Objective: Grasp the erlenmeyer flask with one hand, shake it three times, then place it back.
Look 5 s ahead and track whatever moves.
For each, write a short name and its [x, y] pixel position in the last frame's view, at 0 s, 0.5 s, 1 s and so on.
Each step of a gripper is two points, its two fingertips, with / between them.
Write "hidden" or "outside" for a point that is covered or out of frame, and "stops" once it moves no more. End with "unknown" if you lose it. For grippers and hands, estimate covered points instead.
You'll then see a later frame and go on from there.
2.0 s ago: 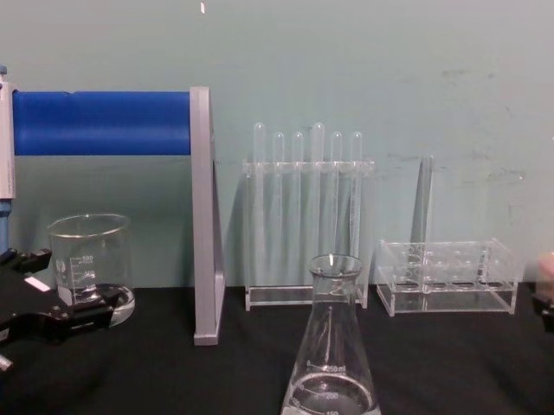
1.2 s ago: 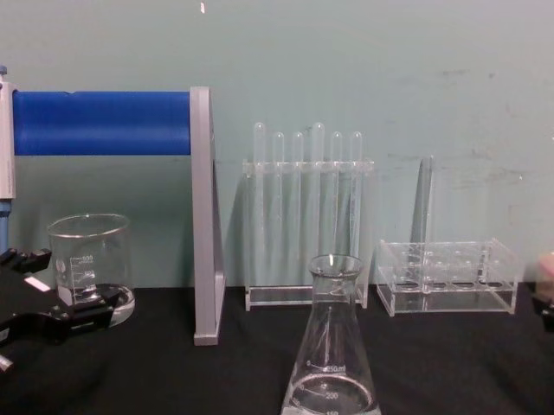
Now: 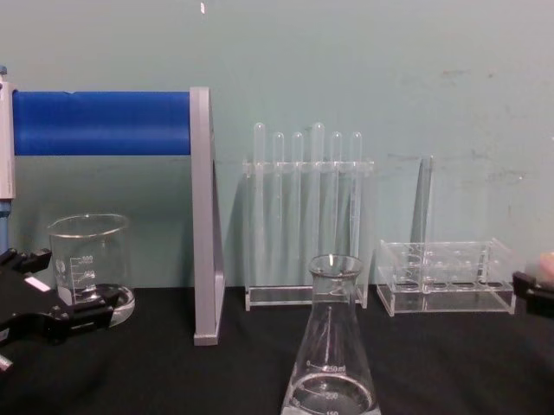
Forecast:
glass erlenmeyer flask: [332, 354] [332, 354] [332, 354] [332, 354] [332, 354] [332, 354] [332, 354] [332, 354] [332, 354] [334, 353] [327, 332]
robot's right gripper: [521, 279]/outside [473, 285]/[533, 254] [419, 310]/[469, 271] [378, 328]/[425, 290] [340, 320]/[387, 282] [305, 311]/[353, 275] [292, 304]/[340, 269] [290, 303]/[339, 268] [299, 296]/[331, 273] [304, 292]/[327, 276] [298, 276]/[321, 262]

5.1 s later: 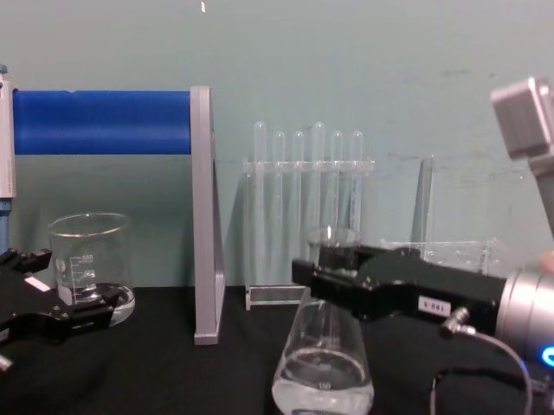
glass erlenmeyer flask: [325, 327] [315, 310] [305, 292] [248, 303] [190, 327] [211, 315] [309, 279] [368, 263] [386, 263] [272, 295] [197, 324]
robot's right gripper: [298, 264]/[320, 251] [299, 216]/[323, 204] [300, 214]/[324, 203] [216, 232]/[243, 218] [148, 255]/[177, 237] [156, 246]/[185, 230] [289, 210]/[316, 200] [385, 197]/[412, 190] [368, 201]/[395, 194] [245, 226]/[273, 215] [161, 252]/[191, 237]

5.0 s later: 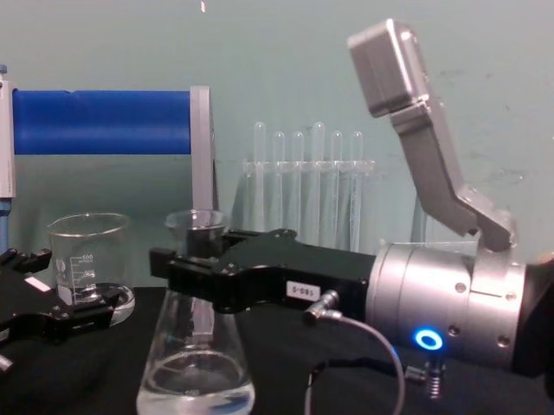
glass erlenmeyer flask: [197, 324] [279, 298] [361, 272] [367, 269] [321, 281] [244, 307] [200, 325] [228, 314] [326, 273] [379, 251] [365, 257]
robot's right gripper: [161, 252]/[191, 237] [231, 229]/[259, 216] [343, 204]/[371, 196] [383, 199]/[411, 193] [299, 217]/[326, 207] [205, 242]/[234, 228] [149, 259]/[178, 241] [186, 237]/[214, 222] [319, 194]/[347, 186] [387, 185]/[415, 178] [359, 192]/[387, 185]

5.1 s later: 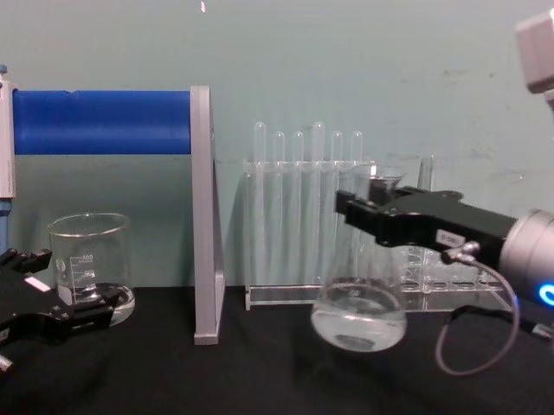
glass erlenmeyer flask: [362, 259] [328, 270] [308, 278] [301, 286] [291, 302] [287, 326] [287, 340] [287, 346] [285, 350] stops
robot's right gripper: [343, 196]/[371, 188] [289, 210]/[317, 201] [282, 212]/[310, 203] [280, 212]/[307, 202] [264, 237]/[291, 225] [260, 263]/[286, 250] [257, 277]/[283, 264] [256, 285]/[282, 272] [256, 287]/[282, 273] [246, 291]/[291, 267] [240, 295]/[298, 264]

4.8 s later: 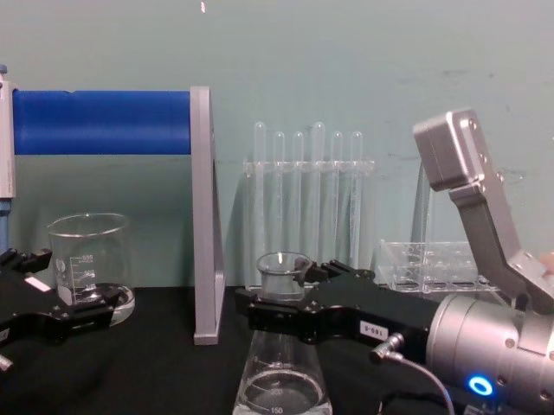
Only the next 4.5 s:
robot's right gripper: [240, 295]/[298, 264] [240, 295]/[298, 264] [267, 310]/[323, 278] [294, 316]/[347, 279] [356, 298]/[409, 265] [422, 251]/[483, 221] [417, 285]/[474, 239] [416, 294]/[470, 244] stops

